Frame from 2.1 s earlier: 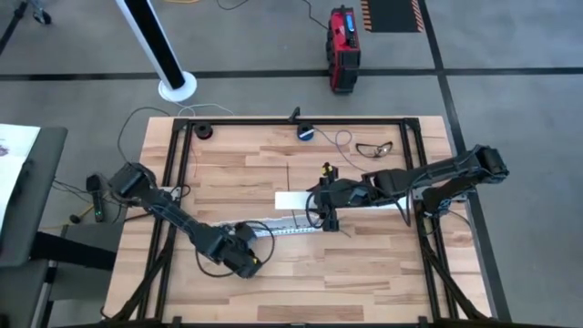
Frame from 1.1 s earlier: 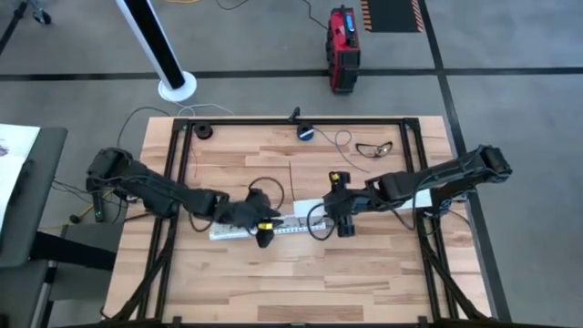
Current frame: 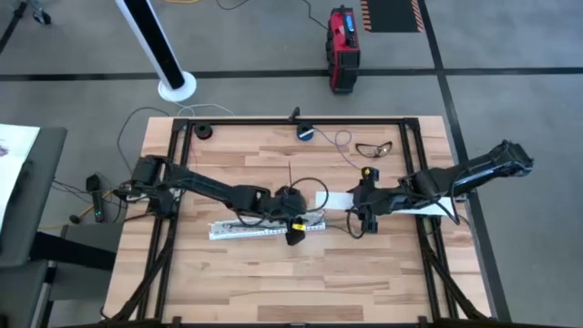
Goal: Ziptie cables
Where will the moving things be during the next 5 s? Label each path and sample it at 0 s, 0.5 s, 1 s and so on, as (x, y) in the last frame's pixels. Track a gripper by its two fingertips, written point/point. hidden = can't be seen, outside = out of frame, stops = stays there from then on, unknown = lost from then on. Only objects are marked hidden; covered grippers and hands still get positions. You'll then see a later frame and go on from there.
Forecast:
white cable duct cover: (383, 203) (384, 200) (384, 196) (384, 192) (384, 191) (384, 190) (384, 189) (383, 189) stops
white slotted cable duct: (267, 227) (267, 227) (267, 227) (267, 227) (267, 227) (267, 227) (267, 227) (267, 228) (266, 230) (264, 234) (263, 239)
bundle of colored wires: (288, 225) (288, 225) (288, 225) (288, 225) (288, 225) (288, 225) (288, 225) (288, 226) (288, 230) (286, 235) (285, 239)
black zip tie: (293, 195) (293, 195) (293, 195) (293, 195) (293, 195) (293, 195) (293, 195) (292, 199) (288, 206) (283, 211) (279, 214)
left gripper: (297, 229)/(303, 220) (289, 246)/(299, 243) (281, 258)/(294, 261) (274, 249)/(287, 251) (278, 240)/(290, 238) (285, 231)/(295, 223) (292, 222)/(301, 208) (293, 232)/(298, 213) (293, 239)/(298, 219) (291, 245)/(296, 227) (290, 249)/(294, 231)
right gripper: (346, 191)/(345, 210) (347, 186)/(345, 205) (348, 181)/(345, 200) (348, 177)/(344, 196) stops

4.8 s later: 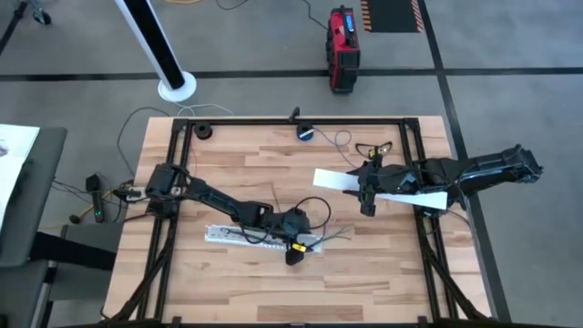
white cable duct cover: (380, 190) (380, 193) (381, 195) (381, 203) (375, 212) (364, 219) (359, 220) (354, 218) (350, 218) (347, 220) (343, 220)
white slotted cable duct: (263, 239) (262, 240) (262, 240) (258, 243) (253, 244) (254, 246) (254, 248) (252, 249) stops
bundle of colored wires: (285, 240) (284, 238) (283, 237) (280, 238) (276, 240) (276, 241) (276, 242) (274, 243) stops
black zip tie: (281, 214) (277, 214) (273, 214) (267, 218) (262, 220) stops
left gripper: (289, 251)/(294, 232) (291, 248)/(293, 229) (293, 245)/(291, 227) (290, 246)/(286, 228) (285, 248)/(281, 230) (285, 248)/(281, 230) (285, 249)/(280, 231) stops
right gripper: (346, 173)/(343, 193) (347, 176)/(343, 195) (347, 179)/(343, 197) (345, 190)/(343, 209) (339, 205)/(340, 223) (330, 216)/(334, 234) (327, 218)/(332, 236) (322, 215)/(327, 233) (319, 215)/(323, 233) (316, 218)/(321, 236) (313, 219)/(318, 236)

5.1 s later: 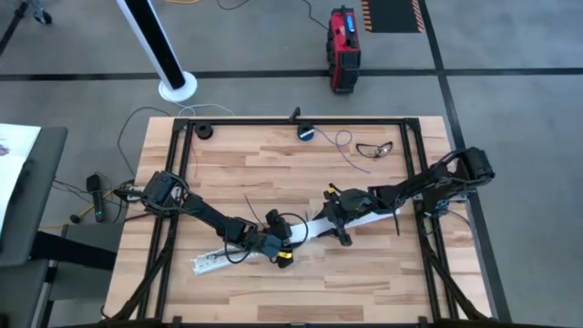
white cable duct cover: (343, 220) (342, 220) (341, 220) (338, 216) (338, 217) (339, 218) (340, 219) (340, 220) (339, 220) (339, 220) (373, 255)

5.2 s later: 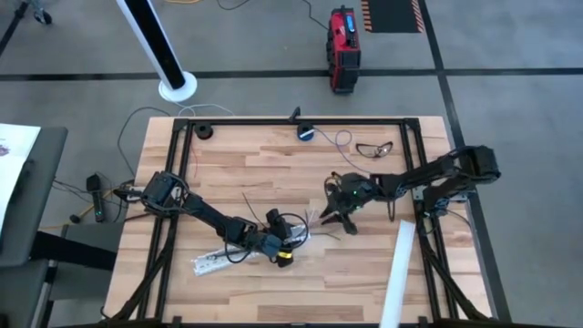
white cable duct cover: (396, 278) (399, 277) (401, 277) (401, 277) (401, 277) (405, 277) (408, 278) (374, 281) (354, 256) (349, 249) (348, 248)
left gripper: (283, 251)/(278, 233) (286, 252)/(281, 233) (288, 252)/(284, 233) (287, 246)/(283, 222) (286, 244)/(282, 216) (285, 263)/(287, 237) (284, 282)/(292, 258) (280, 292)/(286, 268) (282, 295)/(285, 270) (282, 291)/(281, 267) (281, 285)/(276, 263)
right gripper: (319, 218)/(322, 224) (339, 230)/(341, 238) (358, 241)/(360, 251) (381, 249)/(387, 264) (401, 259)/(412, 275) (400, 276)/(415, 286) (399, 293)/(417, 296) (362, 282)/(376, 293) (338, 253)/(347, 269) (336, 245)/(345, 261) (339, 241)/(348, 258)

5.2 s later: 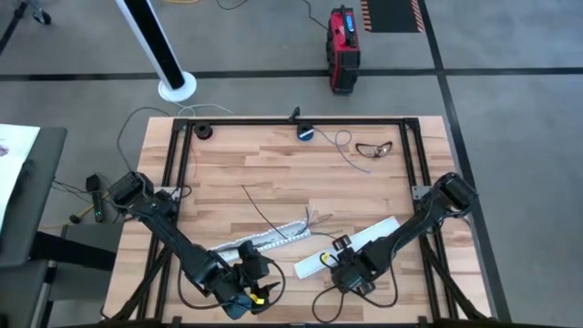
white cable duct cover: (347, 247) (346, 247) (347, 247) (348, 256) (347, 258) (347, 259) (347, 261) (343, 258) (339, 254) (333, 244) (342, 254)
left gripper: (281, 282)/(274, 261) (280, 283)/(274, 262) (280, 283)/(273, 262) (280, 282)/(274, 260) (278, 280)/(278, 258) (283, 273)/(285, 251) (280, 273)/(283, 252) (287, 272)/(291, 248) (292, 268)/(292, 251) (286, 260)/(288, 251) (294, 267)/(293, 259)
right gripper: (341, 240)/(350, 256) (341, 240)/(350, 255) (342, 240)/(351, 255) (345, 248)/(349, 264) (348, 250)/(349, 267) (347, 250)/(349, 268) (348, 251)/(350, 269) (344, 249)/(347, 266) (342, 245)/(344, 262) (341, 242)/(346, 265) (350, 233)/(353, 245)

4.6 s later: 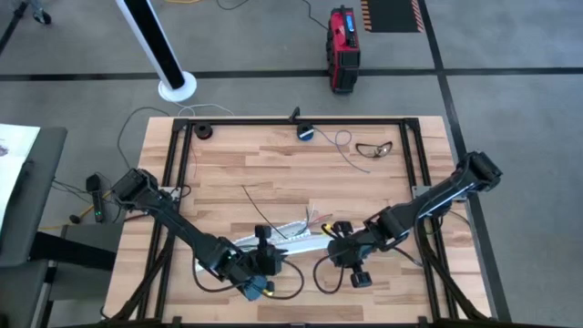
white cable duct cover: (332, 241) (344, 257) (369, 233) (362, 211) (363, 186) (366, 177) (363, 184) stops
left gripper: (285, 258)/(287, 251) (296, 269)/(295, 261) (320, 247)/(318, 243) (312, 224)/(311, 221) (309, 208)/(308, 205) (307, 205)/(307, 202) (304, 211)/(303, 209) (301, 217)/(300, 214) stops
right gripper: (341, 241)/(346, 265) (353, 231)/(354, 240) (362, 229)/(365, 233) (354, 217)/(359, 234) (351, 197)/(354, 221) (350, 185)/(353, 209) (344, 183)/(349, 207) (337, 184)/(345, 209) (324, 200)/(335, 225) (314, 203)/(325, 227) (310, 199)/(322, 222)

